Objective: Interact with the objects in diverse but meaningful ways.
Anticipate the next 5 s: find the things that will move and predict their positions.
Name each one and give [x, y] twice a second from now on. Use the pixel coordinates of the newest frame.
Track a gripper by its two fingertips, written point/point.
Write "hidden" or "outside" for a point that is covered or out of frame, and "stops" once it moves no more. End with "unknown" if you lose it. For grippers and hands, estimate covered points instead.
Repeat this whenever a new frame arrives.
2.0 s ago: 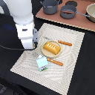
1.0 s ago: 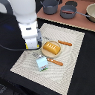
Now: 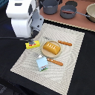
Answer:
light blue milk carton: [42, 64] [42, 64] [42, 64] [42, 64] [42, 64] [42, 64] [42, 64] [42, 64] [42, 65] [47, 63] [57, 54]
gripper: [31, 40]/[36, 29] [33, 41]/[41, 30] [35, 46]/[46, 35] [37, 54]/[51, 44] [35, 58]/[49, 49] [34, 61]/[47, 53] [33, 65]/[46, 57] [34, 67]/[47, 60] [36, 67]/[45, 62] [40, 66]/[49, 62] [50, 55]/[59, 50]

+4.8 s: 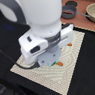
light blue milk carton: [53, 59] [64, 47] [71, 33] [69, 26] [66, 23] [58, 26] [55, 27] [54, 28] stops
gripper: [45, 61]/[54, 55] [57, 47]/[66, 41] [66, 32]/[73, 27] [70, 24]/[75, 18] [65, 23]/[69, 18] [57, 27]/[61, 22] [52, 29]/[56, 25] [54, 29]/[59, 23] [54, 27]/[60, 20] [48, 24]/[54, 17] [40, 25]/[48, 19]

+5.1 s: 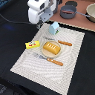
yellow butter box: [33, 45] [33, 45] [33, 45] [33, 45] [33, 45] [33, 45] [33, 45] [33, 44] [34, 41] [36, 36] [34, 39]
gripper: [39, 26]/[47, 20] [35, 33]/[42, 26] [35, 39]/[37, 29] [34, 43]/[31, 33] [34, 46]/[31, 36] [33, 47]/[31, 37] [33, 48]/[30, 38] [32, 46]/[31, 41] [34, 43]/[33, 39] [35, 36]/[34, 32] [33, 38]/[32, 34]

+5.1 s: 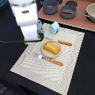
yellow butter box: [33, 40] [32, 47] [30, 55] [29, 63] [30, 67] [31, 69] stops
gripper: [32, 39]/[31, 35] [30, 48]/[30, 43] [27, 56]/[28, 51] [25, 65]/[28, 59] [28, 68]/[30, 62] [27, 70]/[31, 60] [31, 68]/[35, 53] [44, 54]/[46, 41] [55, 42]/[54, 31] [57, 36]/[61, 25] [58, 31]/[65, 22]

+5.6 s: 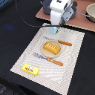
light blue milk carton: [54, 28] [54, 28] [54, 28] [54, 28] [54, 28] [54, 28] [54, 28] [56, 26] [53, 26] [47, 28] [42, 29]
gripper: [59, 25]/[65, 17] [56, 26]/[63, 18] [53, 26]/[62, 20] [52, 27]/[61, 22] [52, 29]/[61, 23] [51, 30]/[60, 25] [53, 30]/[58, 26] [55, 28]/[60, 25] [50, 22]/[57, 19] [44, 22]/[51, 19] [39, 28]/[46, 25]

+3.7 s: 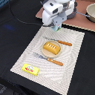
light blue milk carton: [56, 25] [51, 27] [45, 28] [40, 31] [36, 39] [35, 41] [35, 42] stops
gripper: [54, 25]/[60, 22] [48, 21]/[54, 19] [42, 24]/[49, 21] [37, 31]/[44, 29] [33, 39]/[40, 36] [32, 42]/[40, 39] [32, 42]/[39, 40] [30, 43]/[41, 38] [30, 39]/[42, 34] [32, 39]/[44, 33] [38, 43]/[49, 36]

